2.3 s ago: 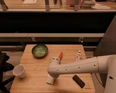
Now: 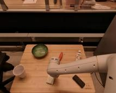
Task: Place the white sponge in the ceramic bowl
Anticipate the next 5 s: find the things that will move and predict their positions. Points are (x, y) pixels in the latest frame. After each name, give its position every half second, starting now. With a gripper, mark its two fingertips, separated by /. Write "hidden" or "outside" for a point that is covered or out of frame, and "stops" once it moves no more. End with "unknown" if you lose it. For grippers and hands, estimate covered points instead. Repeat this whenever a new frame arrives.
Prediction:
white sponge: (51, 79) (51, 79) (51, 79) (52, 79) (53, 80) (54, 80) (55, 79) (54, 77) (54, 76) (54, 74) (54, 73)
robot's right gripper: (59, 78)/(51, 76) (61, 78)/(49, 75) (61, 79)/(49, 76) (60, 80)/(48, 77) (60, 81)/(48, 79) (57, 81)/(52, 79) (55, 80)/(54, 80) (56, 79)/(55, 79) (56, 78)/(55, 78) (56, 77)/(55, 77) (56, 76)/(55, 76)

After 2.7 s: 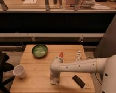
white sponge: (55, 80) (54, 78) (54, 77) (54, 75) (54, 74) (53, 72) (53, 71) (53, 69) (53, 68) (52, 66) (52, 65)
robot's right gripper: (55, 80)/(54, 80) (55, 80)/(55, 80) (56, 79)/(55, 79) (56, 78)/(55, 78) (56, 77)/(55, 76) (56, 75)/(55, 75) (56, 74)/(55, 73) (56, 72)/(55, 72) (55, 70)/(55, 69) (54, 67)/(53, 67) (53, 66)/(52, 66)

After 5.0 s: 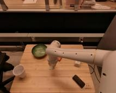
white sponge: (52, 65) (51, 64) (50, 63) (50, 62) (49, 60) (48, 59) (47, 58) (46, 57) (45, 56) (44, 55) (43, 54)
robot's right gripper: (53, 66)/(52, 66) (52, 65)/(51, 64) (51, 63)/(50, 63) (50, 61)/(49, 61) (50, 60)/(49, 60) (49, 59)/(48, 59) (47, 58)/(47, 58) (47, 57)/(46, 57) (45, 56)/(45, 56) (45, 56)/(44, 56) (45, 55)/(44, 55)

